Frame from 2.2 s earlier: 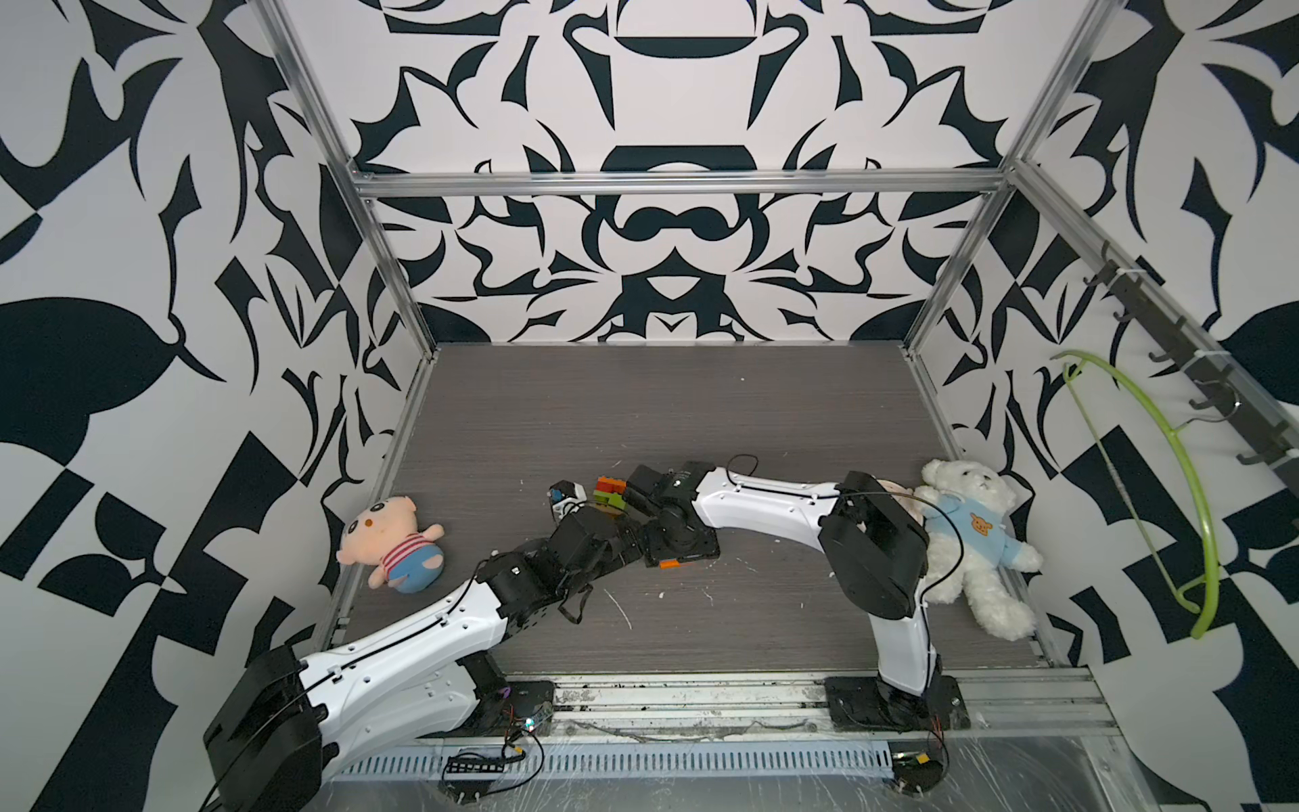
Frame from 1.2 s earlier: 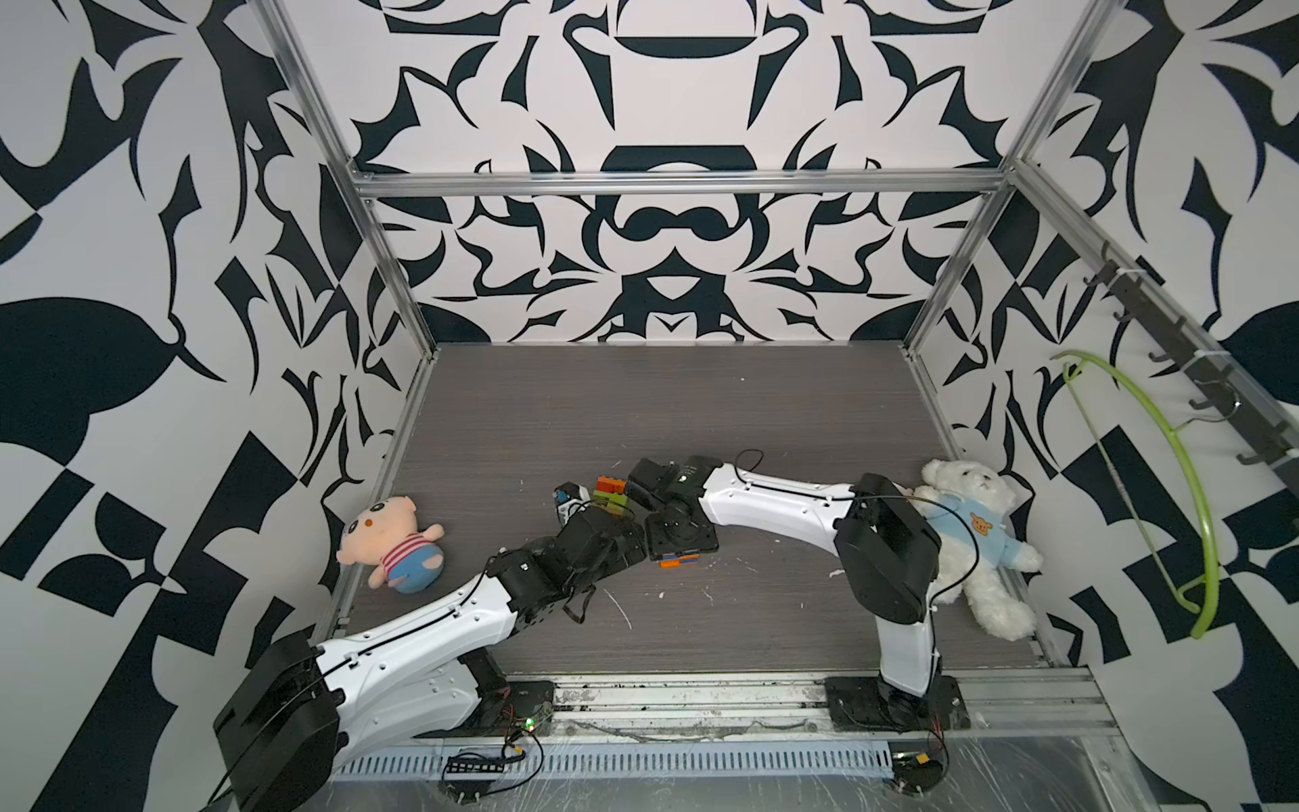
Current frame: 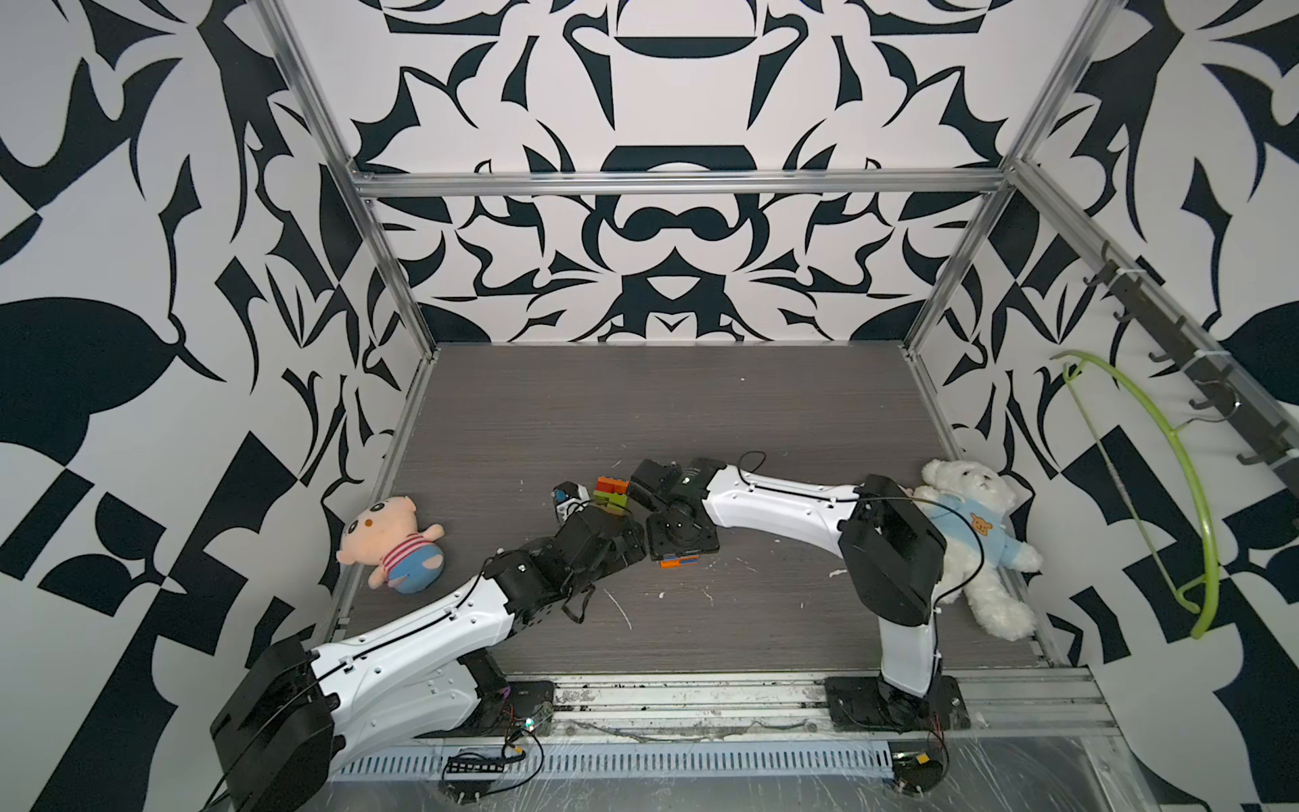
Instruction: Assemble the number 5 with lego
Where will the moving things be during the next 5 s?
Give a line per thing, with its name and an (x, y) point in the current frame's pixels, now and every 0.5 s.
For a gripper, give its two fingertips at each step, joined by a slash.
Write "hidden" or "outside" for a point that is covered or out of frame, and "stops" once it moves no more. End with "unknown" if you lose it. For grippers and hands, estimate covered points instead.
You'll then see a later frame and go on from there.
right gripper: (656, 556)/(654, 536) (656, 556)/(654, 536) (652, 555)/(650, 534) (689, 564)/(673, 541) (711, 578)/(685, 559) (704, 577)/(680, 562) (694, 570)/(674, 558) (694, 562)/(676, 545) (691, 539)/(674, 519) (688, 526)/(674, 510) (694, 512)/(682, 505)

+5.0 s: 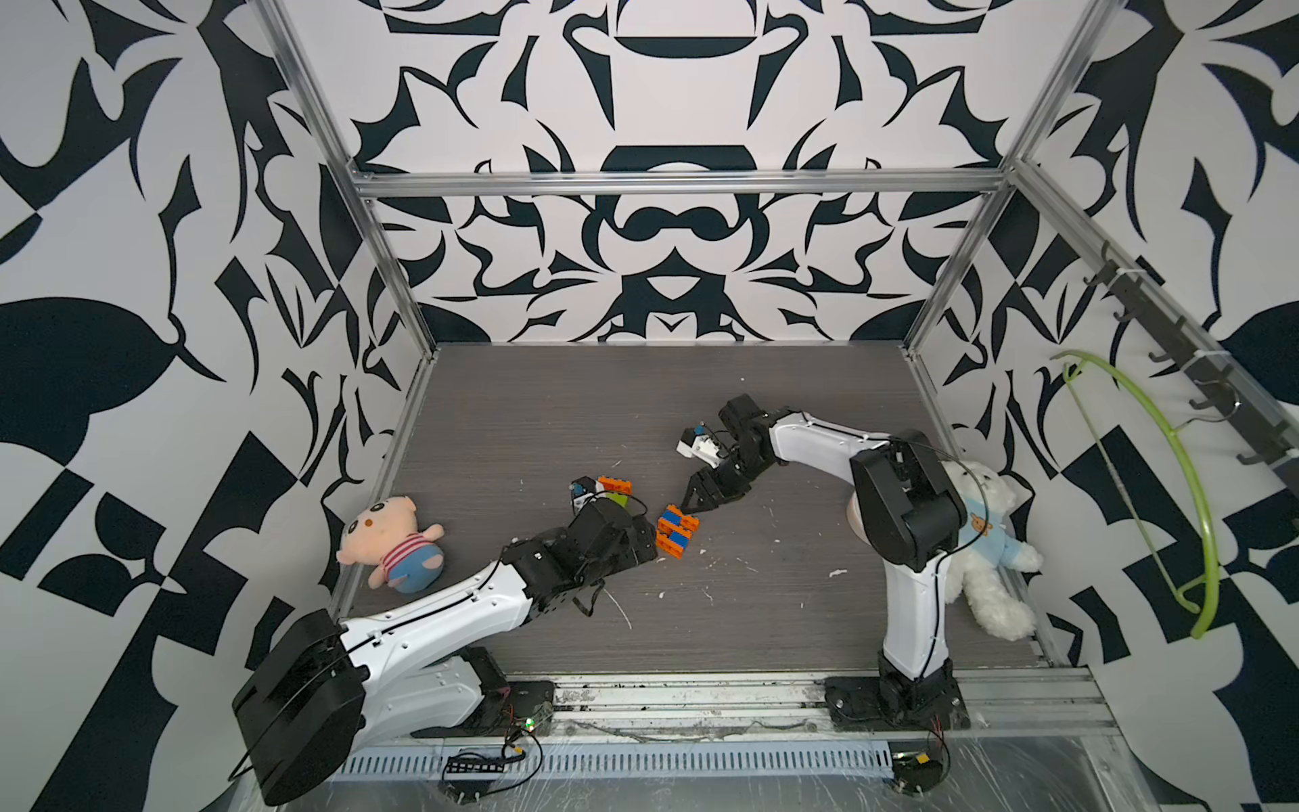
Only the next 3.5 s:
left gripper: (656, 556)/(649, 534) (635, 546)/(627, 526) (574, 526)/(556, 511) (546, 511)/(527, 501) (526, 498)/(508, 492) (529, 487)/(511, 483) stops
right gripper: (694, 512)/(682, 505) (771, 495)/(755, 467) (822, 494)/(813, 469) (827, 496)/(821, 473) (820, 500)/(817, 479) stops

